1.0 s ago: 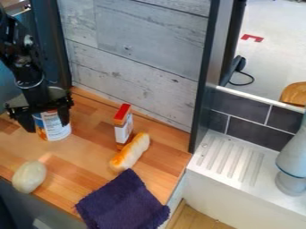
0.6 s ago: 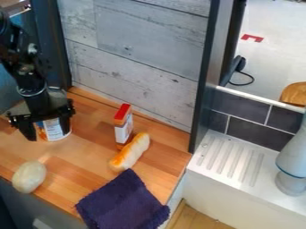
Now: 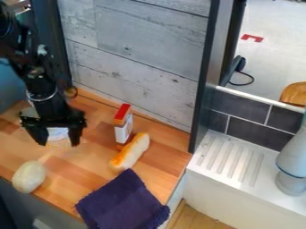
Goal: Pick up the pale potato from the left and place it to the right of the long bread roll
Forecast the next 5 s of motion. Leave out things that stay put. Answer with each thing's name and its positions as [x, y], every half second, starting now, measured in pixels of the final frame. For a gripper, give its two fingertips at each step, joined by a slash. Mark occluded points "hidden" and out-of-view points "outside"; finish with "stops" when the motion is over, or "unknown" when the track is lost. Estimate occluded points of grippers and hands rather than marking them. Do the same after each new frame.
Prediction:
pale potato: [29, 177] [29, 177] [29, 177] [29, 177] [31, 177] [60, 153] [108, 112] [152, 131] [157, 142] [153, 152] [152, 161]
black robot gripper: [42, 145]/[75, 146] [29, 159]/[61, 161] [16, 167]/[50, 171] [10, 176]/[43, 182] [14, 183]/[44, 189] [45, 161]/[74, 167] [94, 121]/[123, 125] [138, 141]/[166, 143] [144, 153]/[172, 155] [139, 162]/[167, 165] [137, 170]/[166, 174]

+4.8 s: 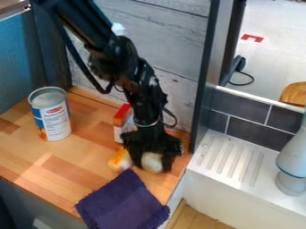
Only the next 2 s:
pale potato: [153, 159] [150, 164] [149, 164] stops
black robot gripper: [139, 168]/[167, 172] [133, 168]/[163, 172] [120, 145]/[155, 149] [91, 135]/[133, 136] [85, 132]/[128, 133]

